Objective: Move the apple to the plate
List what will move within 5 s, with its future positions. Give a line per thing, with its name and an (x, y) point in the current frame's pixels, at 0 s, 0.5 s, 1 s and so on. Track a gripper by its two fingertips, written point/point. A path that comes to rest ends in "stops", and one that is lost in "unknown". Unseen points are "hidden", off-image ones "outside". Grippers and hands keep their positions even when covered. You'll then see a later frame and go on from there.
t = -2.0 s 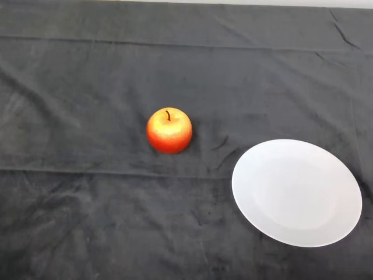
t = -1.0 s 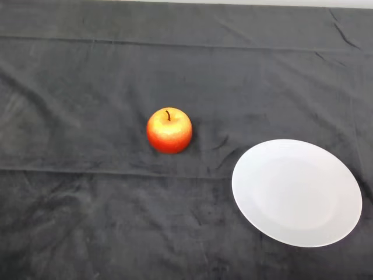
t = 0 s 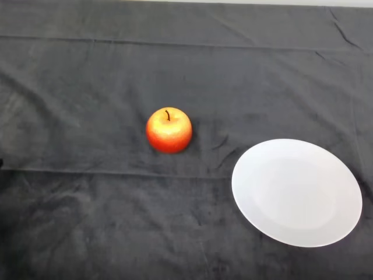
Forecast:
red and yellow apple: (169, 130) (169, 130) (169, 130) (169, 130) (169, 130) (169, 130) (169, 130) (169, 130) (193, 139) (213, 138) (309, 130)
black three-fingered robot gripper: (2, 162)/(0, 90) (33, 152)/(0, 69) (89, 141)/(0, 42) (134, 154)/(55, 41) (171, 183)/(116, 71) (186, 199)/(140, 92) (194, 178)/(142, 78) (199, 178)/(158, 92) (199, 160)/(192, 110) (221, 161)/(213, 108) (308, 162)/(316, 93)

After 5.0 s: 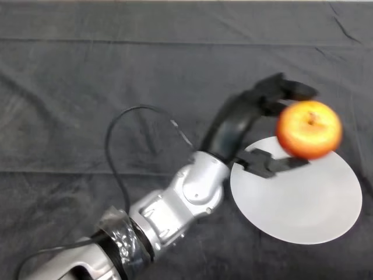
red and yellow apple: (309, 130) (327, 169) (301, 190) (304, 191) (292, 190) (311, 195) (298, 190) (305, 192) stops
black three-fingered robot gripper: (308, 162)/(316, 93) (322, 201)/(342, 133) (297, 216)/(314, 157) (301, 217)/(316, 159) (302, 241)/(300, 122) (316, 250)/(328, 113) (293, 216)/(316, 48) (240, 194)/(248, 12) (143, 144)/(82, 0) (47, 123)/(0, 0) outside

